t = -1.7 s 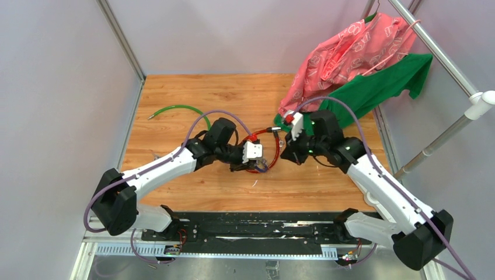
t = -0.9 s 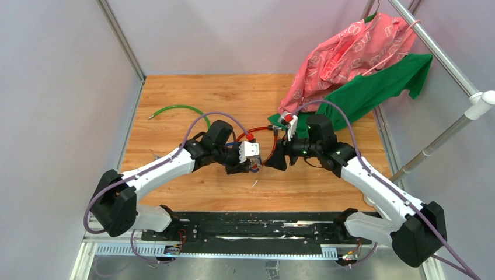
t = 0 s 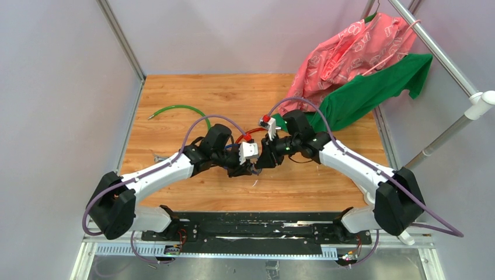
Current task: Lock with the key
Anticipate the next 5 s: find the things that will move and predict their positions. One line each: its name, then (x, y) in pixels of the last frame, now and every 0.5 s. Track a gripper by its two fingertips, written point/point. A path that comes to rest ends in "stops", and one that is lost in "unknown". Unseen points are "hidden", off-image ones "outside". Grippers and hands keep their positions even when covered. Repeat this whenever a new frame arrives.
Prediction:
blue cable lock: (241, 159) (242, 158) (243, 160) (243, 162) (243, 162) (243, 162) (244, 162) (244, 162) (243, 164) (243, 155) (232, 131)
small silver keys: (258, 169) (260, 167) (261, 171) (258, 175) (257, 174) (257, 172) (257, 169) hidden hidden (289, 163) (286, 163)
robot's left gripper: (252, 168)/(252, 173) (254, 167)/(254, 172) (254, 165)/(255, 170) (250, 172)/(250, 177) (252, 174)/(252, 179) (253, 173)/(253, 178) (253, 171)/(254, 176) (250, 176)/(251, 180) (251, 174)/(251, 179) (251, 169)/(252, 174) (248, 115)/(251, 120)
robot's right gripper: (255, 167)/(257, 165) (261, 162)/(261, 162) (278, 151)/(278, 151) (269, 168)/(271, 163) (259, 175)/(262, 161) (256, 173)/(258, 162) (257, 166)/(257, 166) (271, 149)/(271, 149) (289, 150)/(289, 150) (287, 160)/(300, 151) (282, 153)/(295, 146)

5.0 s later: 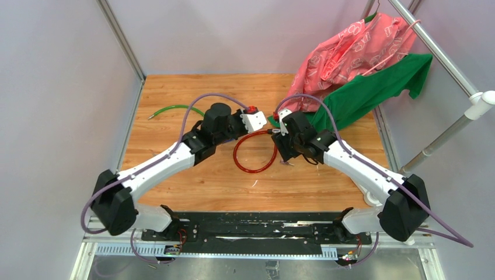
green cable lock: (185, 131) (185, 131) (185, 131) (185, 131) (184, 131) (178, 131) (171, 135) (173, 140) (184, 149) (184, 144) (182, 138)
blue cable lock: (232, 131) (230, 130) (229, 129) (222, 123) (220, 121) (219, 120) (215, 119) stops
red cable lock: (256, 151) (255, 151) (251, 149) (244, 139) (242, 137) stops
robot's left gripper: (249, 115)/(251, 120) (249, 118)/(252, 126) (247, 121)/(254, 143) (189, 131)/(200, 148) (180, 147)/(190, 160) (184, 156)/(185, 156) (182, 153)/(183, 153) (185, 148)/(185, 148) (193, 159)/(193, 160) stops
robot's right gripper: (282, 153)/(295, 146) (275, 157)/(281, 156) (267, 153)/(272, 153) (256, 139)/(262, 138) (264, 143)/(271, 141) (268, 145)/(276, 143) (269, 144)/(277, 141) (254, 151)/(261, 146) (219, 156)/(216, 137) (209, 158)/(200, 144) (198, 148)/(198, 147)

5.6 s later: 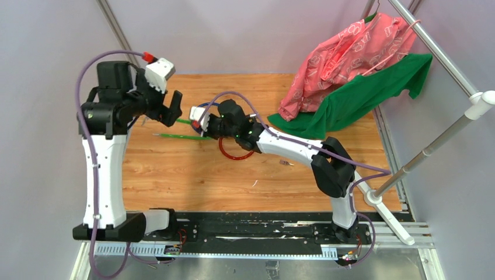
green cable lock: (179, 130) (203, 114) (219, 89) (226, 71) (232, 68) (236, 92) (238, 139) (243, 163) (248, 173) (246, 176) (245, 179)
robot's left gripper: (159, 98)/(182, 112) (138, 101)/(167, 107) (148, 114)/(170, 112) (159, 90)/(175, 82) (183, 92)/(195, 80) (198, 80)/(199, 79) (218, 117)/(219, 118) (226, 151)/(227, 153) (231, 160)/(232, 161) (229, 162)/(230, 164) (228, 164)/(229, 166)
robot's right gripper: (197, 128)/(198, 126) (216, 112)/(217, 111) (227, 87)/(229, 86) (239, 73)/(241, 72) (246, 73)/(248, 72) (246, 85)/(248, 83) (249, 146)/(250, 144) (265, 183)/(266, 182) (268, 182)/(270, 178) (262, 179)/(268, 171) (260, 173)/(261, 171)

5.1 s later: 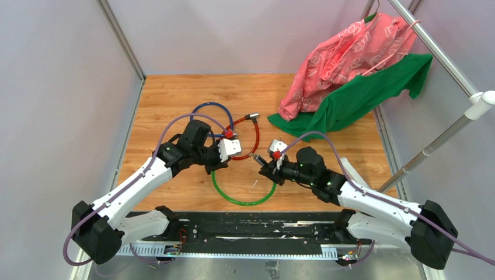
green cable lock: (244, 179) (252, 172) (260, 165) (261, 164) (260, 165) (257, 169) (265, 176) (263, 173) (257, 168) (249, 167) (248, 166)
robot's left gripper: (228, 164)/(229, 166) (239, 169)/(239, 170) (253, 164)/(253, 166) (238, 155)/(238, 157) (248, 164)/(251, 177) (234, 143)/(236, 163) (238, 137)/(241, 159) (241, 135)/(247, 151) (244, 139)/(246, 143) (241, 143)/(243, 147) (239, 145)/(241, 150)
robot's right gripper: (259, 171)/(260, 169) (265, 151)/(267, 150) (269, 151)/(270, 149) (268, 152)/(269, 150) (269, 148)/(270, 147) (276, 146)/(277, 144) (267, 144)/(267, 141) (254, 136)/(254, 134) (252, 134)/(252, 132) (265, 150)/(272, 131) (263, 149)/(268, 132)

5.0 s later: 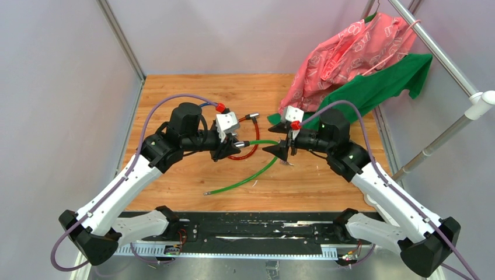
green cable lock: (248, 166) (247, 166) (251, 169) (249, 176) (246, 181) (246, 180) (249, 177) (251, 171) (252, 166) stops
robot's left gripper: (239, 146)/(241, 150) (240, 148)/(242, 152) (223, 142)/(218, 169) (237, 147)/(225, 159) (238, 159)/(233, 163) (235, 159)/(232, 162) (226, 139)/(226, 145) (218, 150)/(222, 154) (213, 159)/(217, 162) (215, 160)/(219, 163) (220, 160)/(224, 163)
robot's right gripper: (263, 148)/(268, 131) (256, 147)/(257, 139) (259, 146)/(258, 144) (254, 157)/(253, 156) (249, 158)/(249, 156) (244, 157)/(240, 144) (257, 153)/(260, 131) (264, 183)/(267, 160) (291, 140)/(308, 114) (289, 193)/(296, 169) (264, 161)/(264, 160)

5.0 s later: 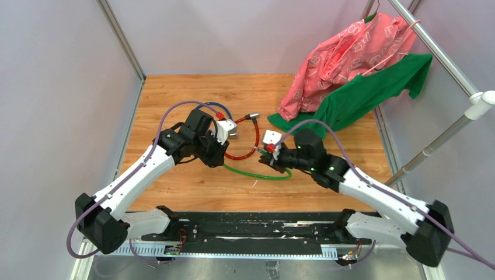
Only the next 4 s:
green cable lock: (255, 167) (258, 167) (261, 167) (267, 175) (264, 173) (266, 170) (268, 169) stops
green shirt: (357, 96) (357, 96) (357, 96) (357, 96) (357, 96) (357, 96) (355, 99) (352, 104) (349, 109)
robot's left gripper: (221, 160)/(224, 163) (227, 161)/(230, 164) (229, 164)/(232, 166) (229, 162)/(232, 165) (227, 161)/(230, 164) (228, 159)/(231, 162) (213, 144)/(226, 163) (213, 144)/(222, 157) (214, 135)/(222, 145)
robot's right gripper: (259, 160)/(259, 158) (240, 164)/(240, 162) (234, 172)/(235, 167) (239, 177)/(241, 169) (229, 187)/(234, 172) (230, 187)/(233, 181) (227, 174)/(227, 173) (222, 171)/(222, 170) (222, 163)/(223, 162)

